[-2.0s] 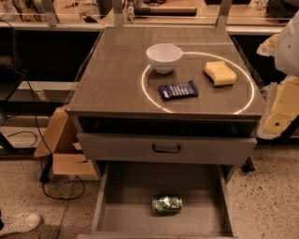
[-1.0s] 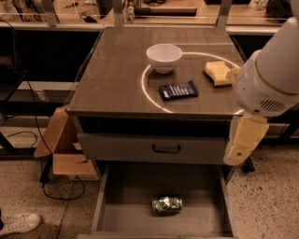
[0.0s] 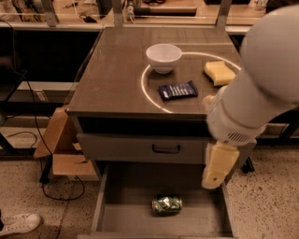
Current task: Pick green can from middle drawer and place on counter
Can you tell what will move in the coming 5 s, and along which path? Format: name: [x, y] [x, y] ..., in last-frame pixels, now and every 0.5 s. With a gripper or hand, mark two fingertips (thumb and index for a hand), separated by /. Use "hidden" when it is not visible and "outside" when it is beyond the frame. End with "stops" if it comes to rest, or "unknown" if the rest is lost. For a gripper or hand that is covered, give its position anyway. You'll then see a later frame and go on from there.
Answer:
robot gripper: [209, 187]/[204, 101] [192, 202]/[187, 119] [179, 213]/[175, 133] [164, 220]/[163, 147] [164, 222]/[163, 151] [162, 225]/[161, 158] [161, 229]/[160, 170] [162, 229]/[162, 172] [162, 226]/[163, 175] [164, 226]/[164, 177] [166, 226]/[166, 179]
human hand: outside outside outside outside outside outside outside [3, 204]/[2, 216] [1, 206]/[1, 218] [4, 209]/[5, 221] [7, 212]/[8, 224]

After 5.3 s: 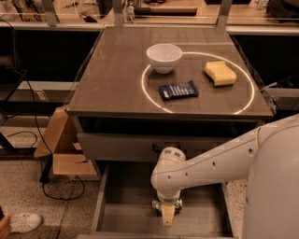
green can: [167, 204] [167, 204] [167, 204] [167, 204] [167, 204] [167, 204] [167, 204] [167, 205] [167, 205] [173, 206] [180, 204]
robot gripper: [168, 225]/[167, 180] [168, 226]/[168, 180] [164, 227]/[163, 183] [164, 227]/[164, 183] [167, 227]/[166, 184] [168, 225]/[167, 187] [169, 219]/[167, 192] [169, 214]/[168, 197] [169, 215]/[168, 197] [174, 215]/[174, 198] [181, 215]/[183, 196]
human hand: [9, 214]/[10, 226] [12, 211]/[11, 222] [11, 209]/[10, 219] [16, 217]/[14, 228] [17, 223]/[14, 234] outside outside outside outside outside outside

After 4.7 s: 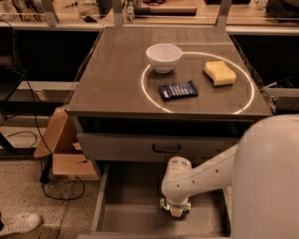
green can: [175, 206] [181, 204] [182, 203] [182, 202] [184, 201] [185, 201] [184, 192] [182, 183] [179, 176] [187, 167] [188, 159]
robot gripper: [176, 216]/[177, 198] [182, 215]/[184, 196] [183, 214]/[185, 194] [183, 212]/[185, 193] [185, 212]/[186, 193] [187, 212]/[188, 192] [186, 203]/[188, 182] [185, 194]/[186, 172] [184, 187]/[184, 165] [191, 179]/[191, 156] [192, 171]/[192, 147]

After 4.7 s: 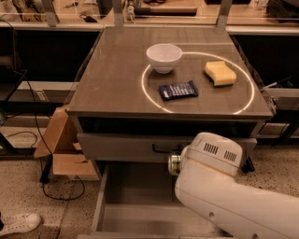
green can: [189, 165] [187, 156] [184, 148] [181, 141] [175, 139] [176, 123] [166, 102] [150, 95] [144, 90] [134, 84] [130, 78]
robot gripper: [193, 177]/[194, 154] [191, 169]/[191, 144] [189, 160]/[188, 134] [186, 155]/[185, 127] [181, 155]/[179, 124] [182, 138]/[180, 109] [171, 117]/[170, 87] [157, 110]/[154, 79] [152, 104]/[146, 75] [143, 96]/[136, 68] [140, 90]/[132, 62]

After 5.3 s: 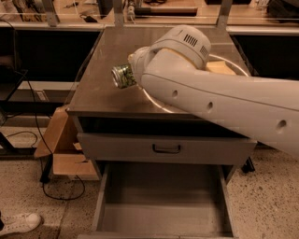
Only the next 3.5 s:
green can: [130, 74] [118, 73] [102, 84] [101, 85] [100, 86] [99, 87] [99, 87] [101, 90]
robot gripper: [140, 86]/[131, 59] [128, 83]/[118, 57] [114, 92]/[102, 68] [113, 93]/[101, 69] [112, 95]/[100, 71] [111, 96]/[98, 72] [111, 96]/[98, 72] [117, 102]/[90, 56]

